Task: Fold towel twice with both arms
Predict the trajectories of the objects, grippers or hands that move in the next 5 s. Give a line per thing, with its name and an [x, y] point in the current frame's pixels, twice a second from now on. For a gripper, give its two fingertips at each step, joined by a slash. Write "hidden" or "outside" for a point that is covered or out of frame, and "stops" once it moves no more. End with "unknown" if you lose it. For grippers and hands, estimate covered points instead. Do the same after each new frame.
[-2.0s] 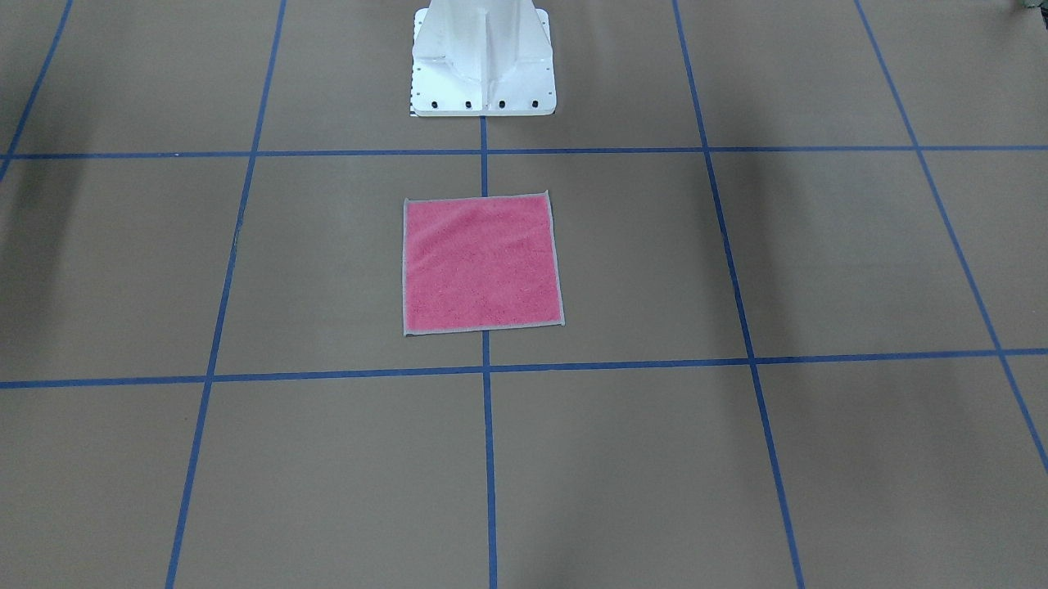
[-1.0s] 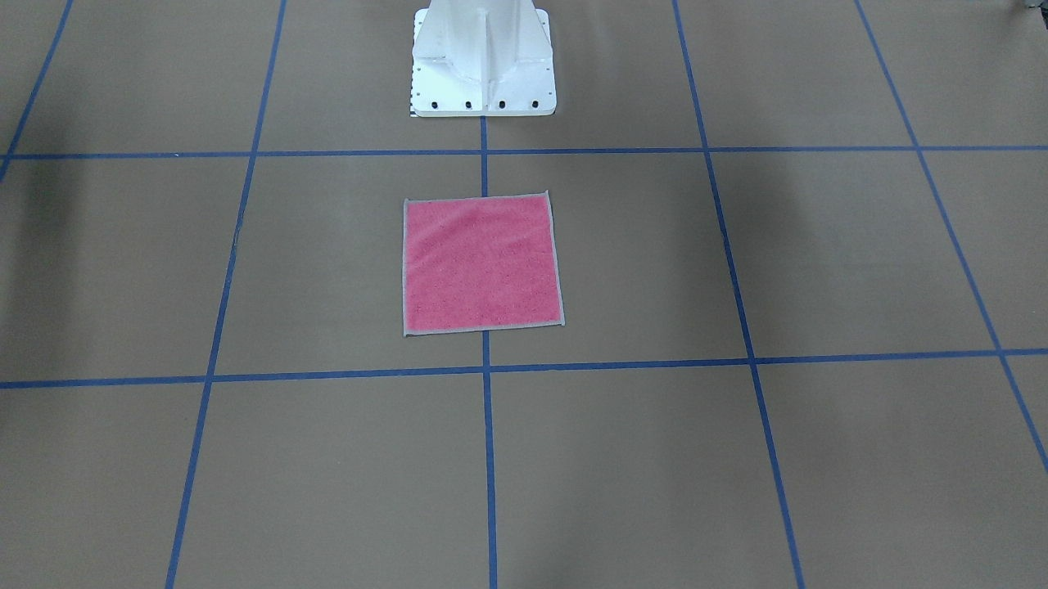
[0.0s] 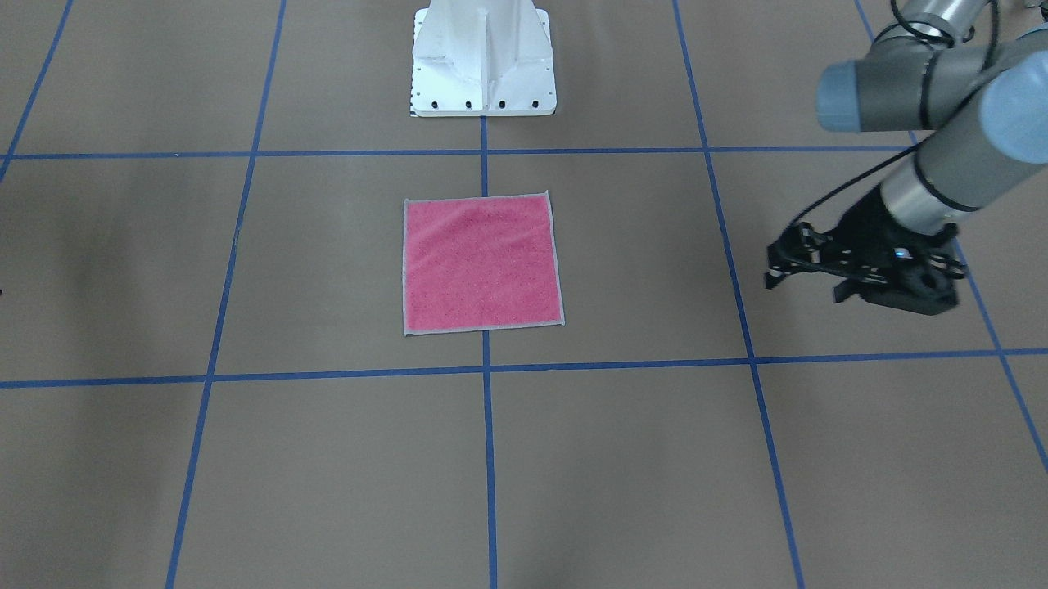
robot's left gripper: [833, 297]/[769, 284] [640, 246]/[586, 249] [571, 200]/[522, 206] [563, 188]/[517, 195] [561, 189]/[518, 196] [559, 192]/[519, 200] [556, 195]/[519, 202] [550, 197]/[522, 203] stops
robot's right gripper: [0, 300]/outside [101, 297]/[41, 301] [180, 284]/[127, 287] stops

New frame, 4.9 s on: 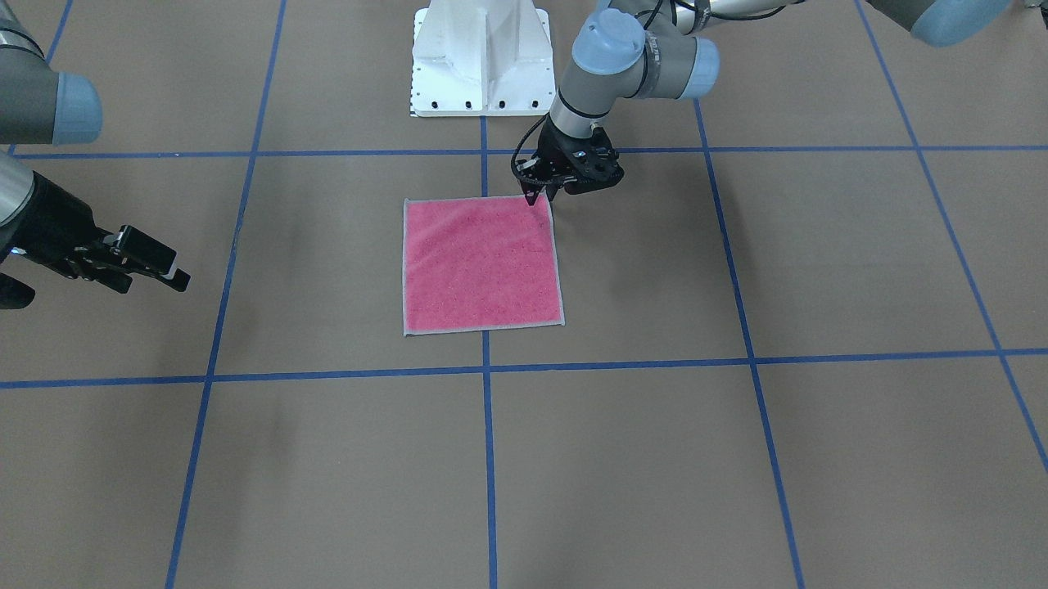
robot's left gripper: [545, 199]/[527, 203] [546, 199]/[529, 202] [546, 199]/[530, 202] [540, 199]/[531, 201] [532, 198]/[532, 198] [529, 194]/[528, 194] stops
robot's right gripper: [187, 285]/[134, 287] [186, 285]/[132, 287] [185, 285]/[132, 287] [186, 284]/[133, 286] [191, 281]/[137, 284] [282, 259]/[231, 257] [386, 232]/[336, 230] [425, 215]/[377, 214] [427, 210]/[385, 209] stops

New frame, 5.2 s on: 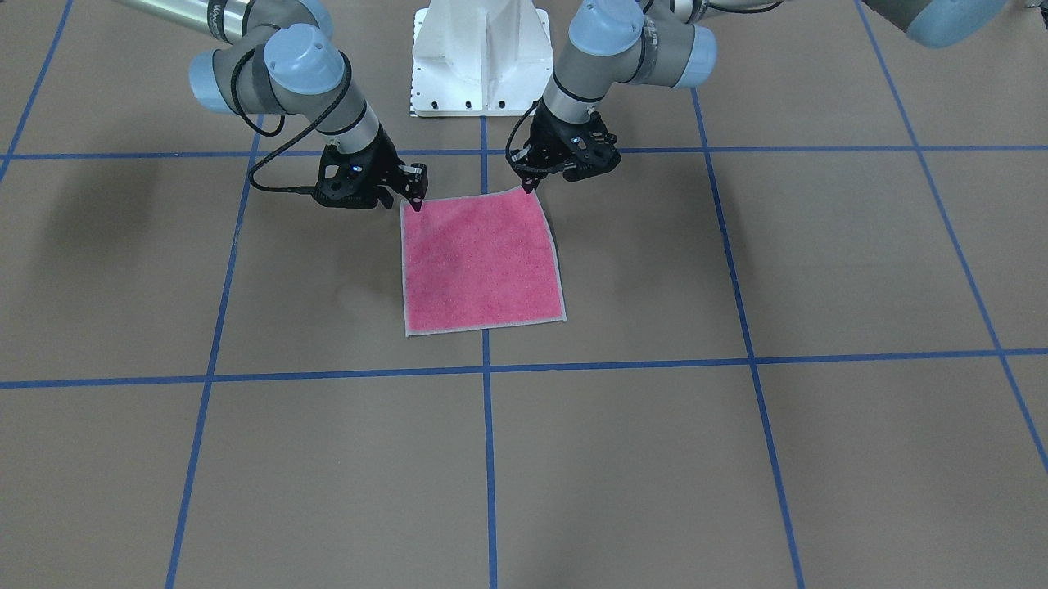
robot's left gripper: [526, 190]/[525, 190] [526, 190]/[525, 191] [526, 190]/[525, 190] [524, 188]/[524, 188] [518, 176]/[517, 176] [516, 163]/[516, 164] [518, 165]/[518, 165] [528, 184]/[528, 184] [535, 196]/[534, 196] [536, 211]/[535, 212] [536, 239]/[536, 239]
robot's right gripper: [421, 207]/[392, 205] [416, 208]/[399, 207] [408, 209]/[408, 209] [408, 205]/[408, 205] [404, 195]/[404, 195] [404, 176]/[404, 176] [406, 166]/[406, 166] [390, 196]/[390, 196] [391, 236]/[391, 236] [398, 257]/[398, 257] [400, 260]/[400, 260]

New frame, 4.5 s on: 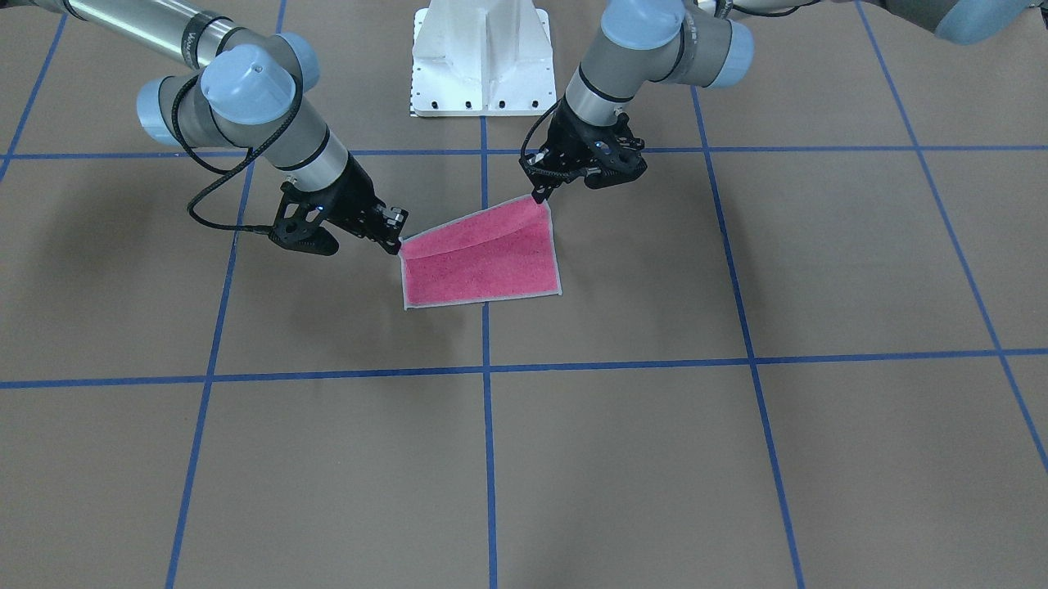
robot's left gripper: [536, 210]/[535, 210] [536, 238]/[535, 238] [545, 251]/[545, 252] [548, 257]/[547, 257] [548, 259]/[547, 260] [546, 259]/[545, 259] [557, 254]/[532, 262] [573, 252]/[528, 268] [597, 269]/[549, 283] [626, 280]/[575, 291] [631, 283]/[580, 294]
robot's right gripper: [398, 257]/[398, 257] [400, 260]/[400, 260] [400, 264]/[400, 264] [395, 269]/[395, 269] [396, 270]/[396, 270] [400, 269]/[399, 269] [412, 273]/[385, 268] [417, 273]/[369, 264] [414, 267]/[367, 257] [427, 247]/[381, 237] [426, 246]/[381, 235]

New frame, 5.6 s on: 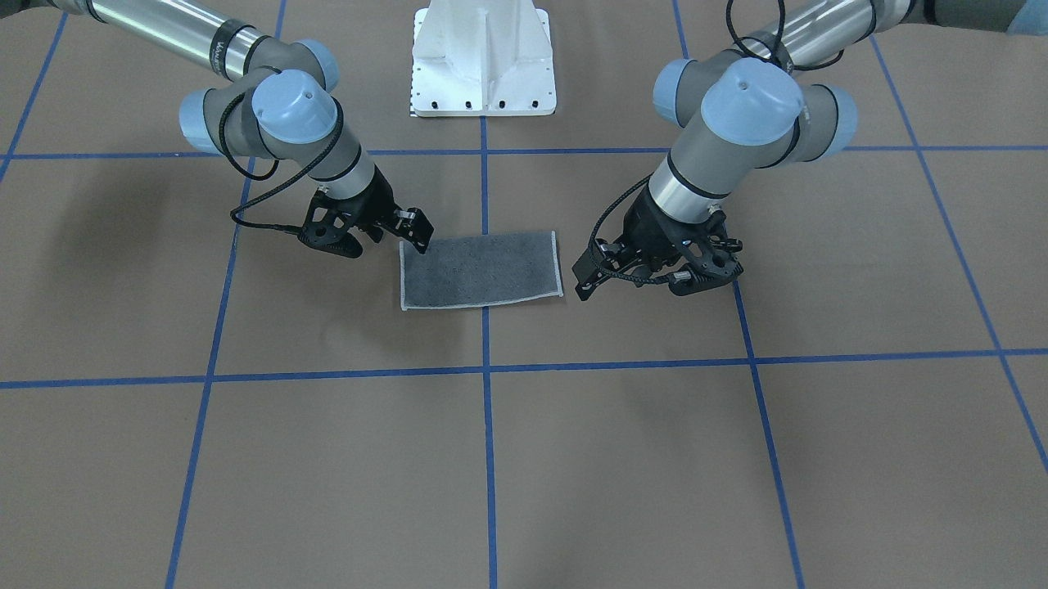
pink and gray towel: [481, 272] [481, 272] [481, 272] [477, 267] [470, 258] [463, 248] [471, 230] [482, 210] [491, 193] stops
robot's left gripper: [633, 286]/[583, 297] [634, 288]/[584, 300] [635, 288]/[584, 300] [635, 289]/[585, 301] [636, 290]/[586, 303] [638, 293]/[588, 305] [644, 296]/[594, 310] [644, 296]/[594, 310] [644, 296]/[595, 310] [632, 280]/[583, 293] [576, 216]/[530, 231]
robot's right gripper: [425, 250]/[386, 241] [420, 254]/[394, 248] [409, 250]/[409, 250] [396, 253]/[396, 253] [382, 250]/[382, 250] [422, 189]/[422, 189] [465, 139]/[465, 139] [488, 123]/[488, 123] [513, 128]/[478, 127] [462, 158]/[412, 151] [357, 198]/[309, 190]

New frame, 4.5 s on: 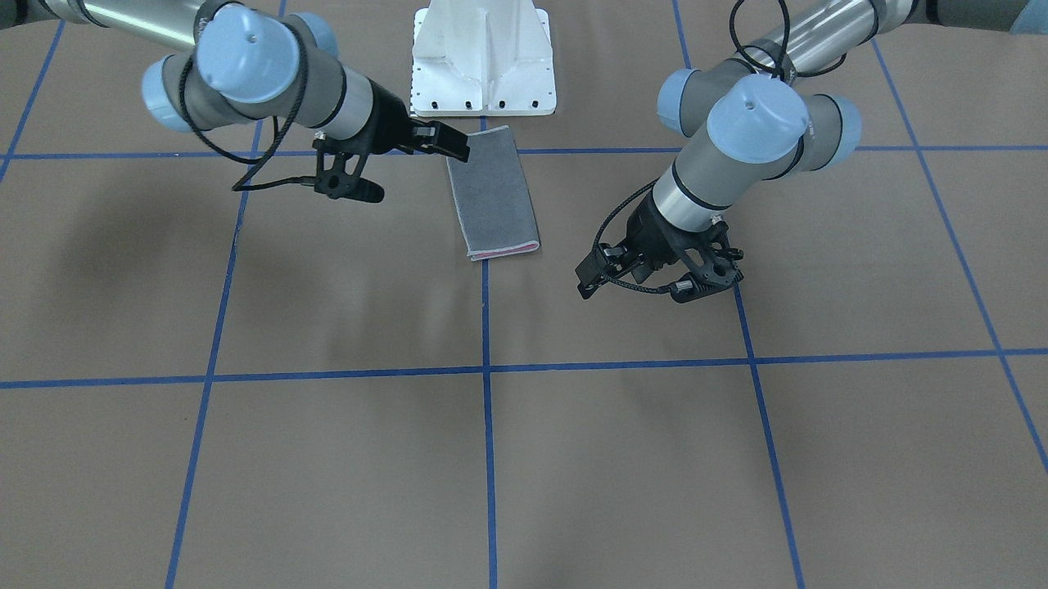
robot's left gripper: [633, 281]/[584, 294] [579, 219]/[532, 234] [542, 190]/[496, 202] [553, 219]/[505, 221] [555, 229]/[507, 229] [551, 243]/[505, 242] [548, 247]/[507, 246] [544, 249]/[511, 248] [540, 251]/[518, 251] [539, 251]/[519, 251] [530, 249]/[524, 249]
robot's right gripper: [466, 156]/[416, 150] [360, 197]/[313, 189] [301, 220]/[256, 212] [298, 225]/[253, 217] [298, 227]/[252, 219] [297, 229]/[251, 221] stops

